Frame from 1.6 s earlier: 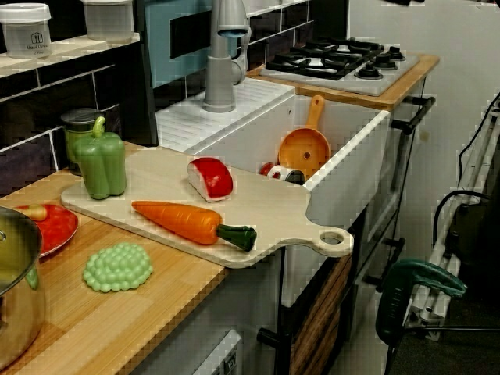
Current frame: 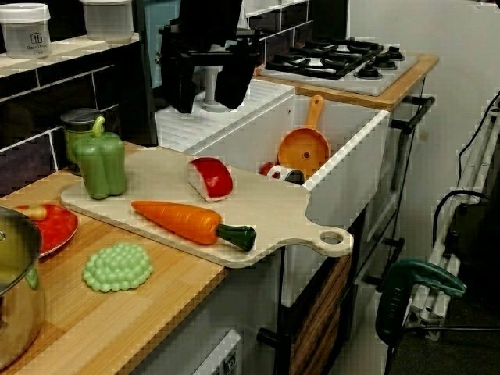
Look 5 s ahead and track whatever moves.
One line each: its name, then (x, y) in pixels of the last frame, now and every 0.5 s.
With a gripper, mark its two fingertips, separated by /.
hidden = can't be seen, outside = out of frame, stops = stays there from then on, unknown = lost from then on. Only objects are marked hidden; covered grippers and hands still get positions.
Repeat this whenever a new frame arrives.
black robot gripper: (184, 112)/(230, 107) (194, 132)/(238, 127) (205, 151)/(245, 146) (204, 162)/(243, 157) (197, 167)/(236, 161) (194, 170)/(233, 164) (193, 172)/(232, 165) (193, 175)/(230, 167) (191, 180)/(227, 172) (190, 186)/(223, 177) (189, 192)/(219, 181)

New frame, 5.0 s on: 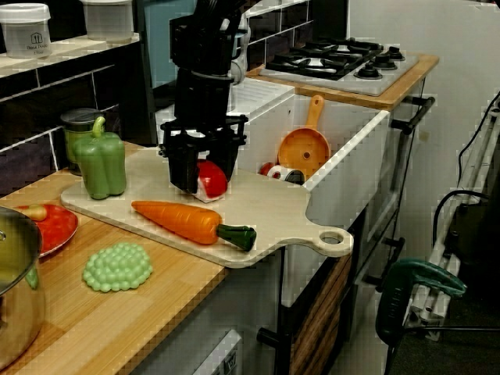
red and white toy food wedge: (205, 180) (173, 178) (142, 176) (111, 174) (87, 195) (68, 207) (48, 219) (40, 224) stops
black robot gripper: (189, 192)/(219, 181) (156, 193)/(188, 180) (123, 193)/(157, 178) (89, 194)/(126, 177) (66, 215)/(103, 195) (48, 222)/(87, 202) (29, 230)/(72, 209) (27, 226)/(72, 205) (35, 215)/(82, 193) (49, 205)/(97, 183) (83, 198)/(131, 179)

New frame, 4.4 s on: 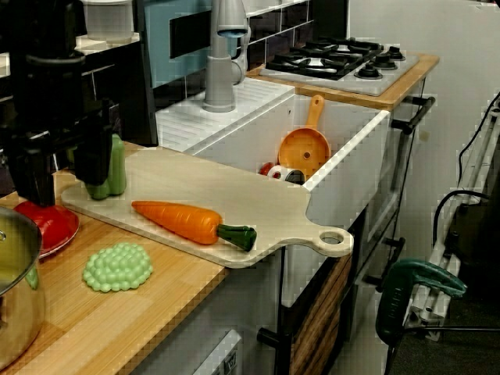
orange toy carrot: (194, 223) (194, 223) (194, 223) (194, 223) (194, 223) (194, 223) (194, 223) (194, 223) (196, 223) (199, 223) (178, 202)
black robot gripper: (42, 206)/(91, 184) (76, 199)/(124, 179) (111, 193)/(158, 175) (134, 198)/(179, 181) (152, 213)/(193, 194) (155, 217)/(194, 199) (158, 222)/(196, 204) (162, 227)/(197, 208) (167, 230)/(198, 211) (172, 232)/(198, 214) (149, 211)/(178, 194)

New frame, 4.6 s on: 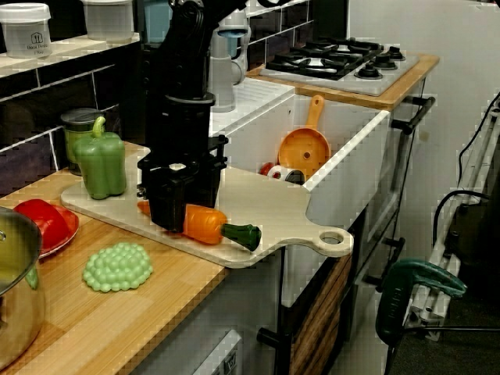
orange toy carrot: (199, 223) (173, 196) (146, 169) (104, 170) (53, 189) (22, 220) (5, 259) (7, 257) (10, 255) stops
black robot gripper: (173, 232)/(198, 214) (144, 206)/(172, 189) (115, 181)/(146, 165) (72, 185)/(99, 166) (21, 209)/(37, 185) (0, 219)/(11, 193) (0, 219)/(8, 194) (12, 214)/(37, 188) (23, 209)/(66, 181) (32, 204)/(82, 177) (48, 196)/(94, 172)

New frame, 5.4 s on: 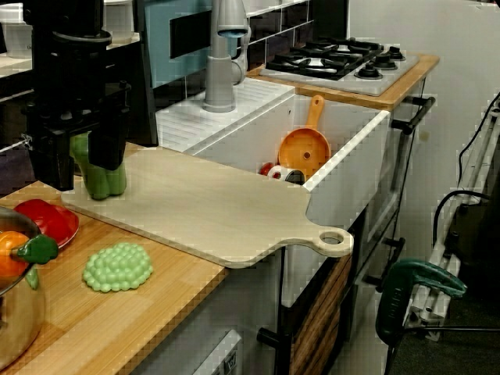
black robot gripper: (63, 191)/(105, 169) (41, 198)/(84, 177) (30, 203)/(68, 185) (33, 205)/(61, 192) (37, 207)/(53, 199) (45, 206)/(56, 201) (55, 204)/(67, 200) (71, 198)/(81, 194) (103, 178)/(114, 175) (127, 161)/(140, 157) (118, 153)/(143, 149)

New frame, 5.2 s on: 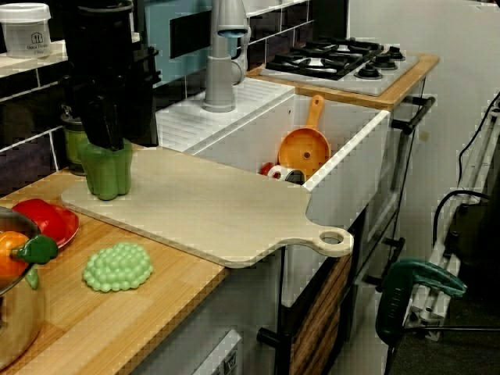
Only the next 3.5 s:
black robot gripper: (114, 150)/(145, 145) (112, 150)/(145, 146) (110, 149)/(145, 146) (106, 148)/(142, 145) (103, 147)/(138, 144) (100, 146)/(134, 142) (101, 148)/(131, 141) (101, 150)/(128, 141)

